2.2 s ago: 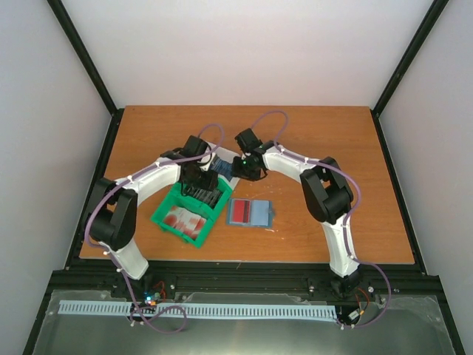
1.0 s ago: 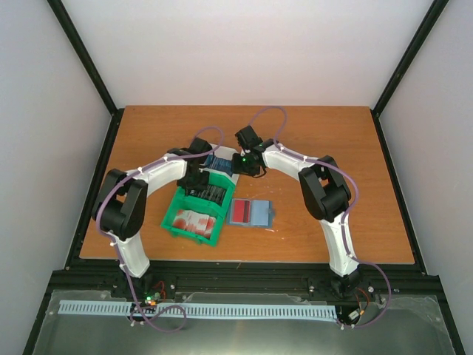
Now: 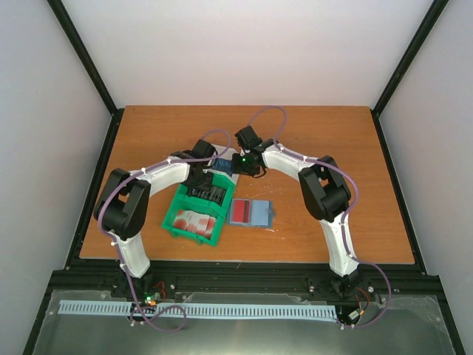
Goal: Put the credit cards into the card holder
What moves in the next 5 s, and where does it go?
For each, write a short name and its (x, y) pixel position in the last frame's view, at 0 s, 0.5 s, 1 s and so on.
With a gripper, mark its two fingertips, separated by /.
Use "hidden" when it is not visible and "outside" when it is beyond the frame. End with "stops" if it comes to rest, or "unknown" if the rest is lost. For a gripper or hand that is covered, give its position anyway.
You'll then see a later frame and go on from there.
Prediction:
black credit card: hidden hidden hidden hidden hidden hidden hidden (194, 184) (205, 167) (214, 150) (214, 147)
black credit card: hidden hidden hidden hidden hidden hidden hidden (194, 184) (205, 166) (214, 149) (215, 146)
robot's left gripper: (197, 183)/(201, 184) (195, 183)/(199, 184) (191, 181)/(195, 182) (189, 179)/(192, 180) (187, 179)/(189, 179) (186, 181)/(188, 182) (184, 189)/(186, 190) (186, 181)/(186, 181) (203, 161)/(203, 161) (214, 147)/(215, 147) (209, 148)/(211, 147)
robot's right gripper: (231, 171)/(240, 172) (231, 171)/(240, 172) (231, 171)/(240, 172) (231, 171)/(240, 172) (231, 171)/(240, 172) (231, 171)/(240, 172) (230, 171)/(239, 172) (228, 171)/(242, 171) (222, 148)/(239, 150) (216, 147)/(221, 150) (215, 145)/(215, 145)

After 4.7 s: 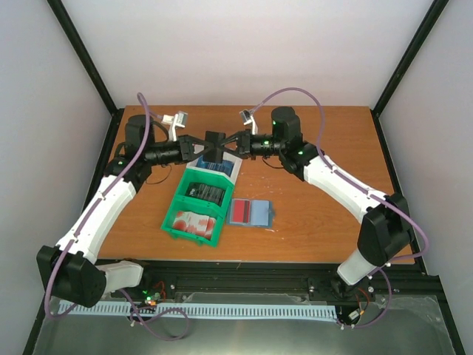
black credit card: (214, 149) (215, 146) (216, 145) (213, 150) (211, 150) (211, 151) (211, 153) (211, 154) (210, 154) (206, 153) (202, 151)
black credit card: (214, 147) (215, 145) (216, 145) (214, 152) (212, 152) (212, 153) (212, 155) (212, 157) (212, 157) (207, 154) (210, 149)
robot's left gripper: (213, 147)/(213, 146) (207, 149)/(208, 149) (203, 150)/(204, 148) (203, 145)/(203, 141) (202, 142)/(201, 140) (199, 141)/(199, 140) (199, 144)/(199, 143) (199, 147)/(199, 146) stops
robot's right gripper: (217, 146)/(217, 146) (216, 144)/(216, 144) (220, 142)/(220, 142) (216, 151)/(216, 151) (215, 150)/(215, 150) (215, 149)/(215, 149) (215, 152)/(215, 152) (215, 155)/(215, 155) (215, 155)/(215, 155) (209, 151)/(209, 151) (211, 151)/(211, 151)

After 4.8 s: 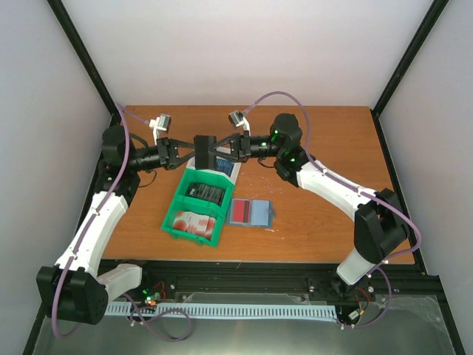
black credit card: (205, 152) (197, 149) (191, 154) (202, 182) (223, 187) (235, 189) (239, 195) (243, 202) (239, 205) (228, 201) (243, 203)
black credit card: (205, 152) (219, 143) (230, 146) (246, 172) (261, 197) (267, 200) (269, 206) (271, 212) stops
robot's left gripper: (200, 148)/(200, 148) (193, 145)/(193, 145) (188, 150)/(188, 150) (201, 179)/(201, 179) (223, 181)/(223, 181) (235, 185)/(236, 185) (246, 195)/(246, 195) (245, 203)/(245, 203) (235, 202)/(235, 202) (223, 195)/(223, 195) (243, 201)/(243, 201)
robot's right gripper: (209, 149)/(209, 149) (222, 142)/(222, 142) (234, 145)/(234, 145) (248, 171)/(248, 171) (264, 194)/(264, 194) (267, 198)/(267, 198) (267, 206)/(267, 206) (271, 208)/(271, 208) stops

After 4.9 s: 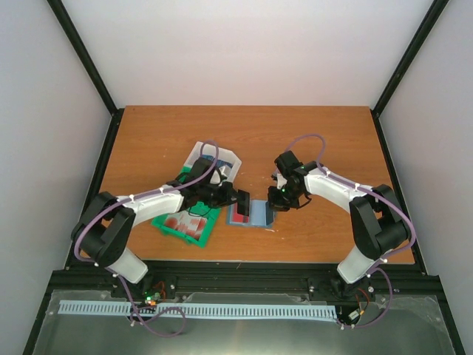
black credit card: (243, 203) (245, 205) (247, 207) (248, 209) (250, 212) (249, 212) (251, 212) (248, 214) stops
robot's left gripper: (241, 199)/(241, 199) (246, 203)/(246, 203) (245, 203)/(245, 203) (247, 207)/(247, 207) (247, 208)/(247, 208) (246, 209)/(246, 209) (249, 210)/(252, 208) (248, 214)/(259, 209) (240, 216)/(254, 211) (232, 217)/(247, 212) (241, 215)/(252, 212)

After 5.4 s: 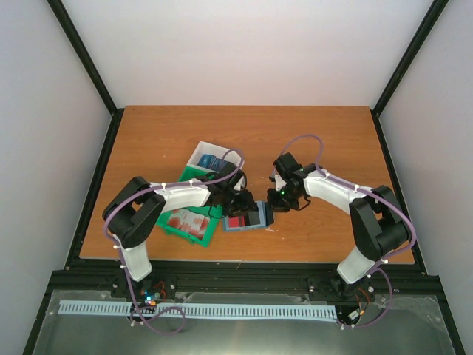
green and white card bin: (201, 194) (201, 194) (201, 194) (201, 194) (201, 194) (201, 194) (201, 194) (201, 194) (201, 194) (196, 190) (190, 185)
black credit card: (251, 214) (251, 214) (251, 214) (251, 214) (250, 214) (248, 214) (247, 214) (240, 216) (232, 216) stops
black credit card: (269, 213) (270, 210) (269, 210) (268, 212) (266, 212) (261, 212) (253, 213) (246, 216) stops
robot's left gripper: (247, 214)/(258, 210) (245, 215)/(251, 213) (246, 216)/(247, 216) (244, 216)/(244, 216) (243, 216)/(243, 216) (238, 214)/(245, 212) (228, 206)/(236, 204) (224, 196)/(233, 193) (226, 213)/(234, 211) (212, 213)/(225, 210) (208, 210)/(223, 206)
robot's right gripper: (270, 210)/(270, 210) (271, 205)/(271, 205) (270, 206)/(270, 206) (270, 210)/(270, 210) (266, 209)/(266, 209) (261, 209)/(261, 210) (254, 208)/(254, 208) (245, 216)/(245, 216) (246, 212)/(246, 212) stops

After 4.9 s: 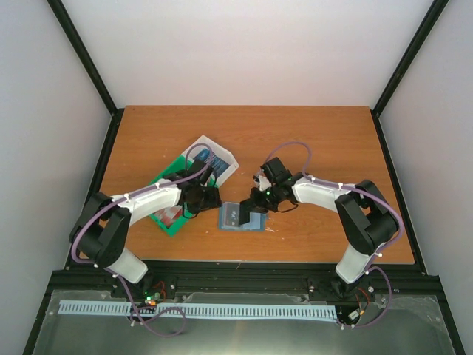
robot's left gripper: (206, 208)/(221, 203) (218, 217)/(228, 214) (219, 219)/(224, 217) (219, 219)/(225, 217) (220, 219)/(226, 217) (223, 220)/(229, 218) stops
robot's right gripper: (246, 209)/(246, 209) (246, 209)/(246, 209) (245, 212)/(246, 212) (241, 214)/(241, 214) (242, 213)/(247, 215) (246, 213)/(253, 216) (241, 212)/(247, 215) (245, 215)/(252, 215) (243, 229)/(253, 221) (243, 230)/(253, 218) (236, 226)/(250, 215)

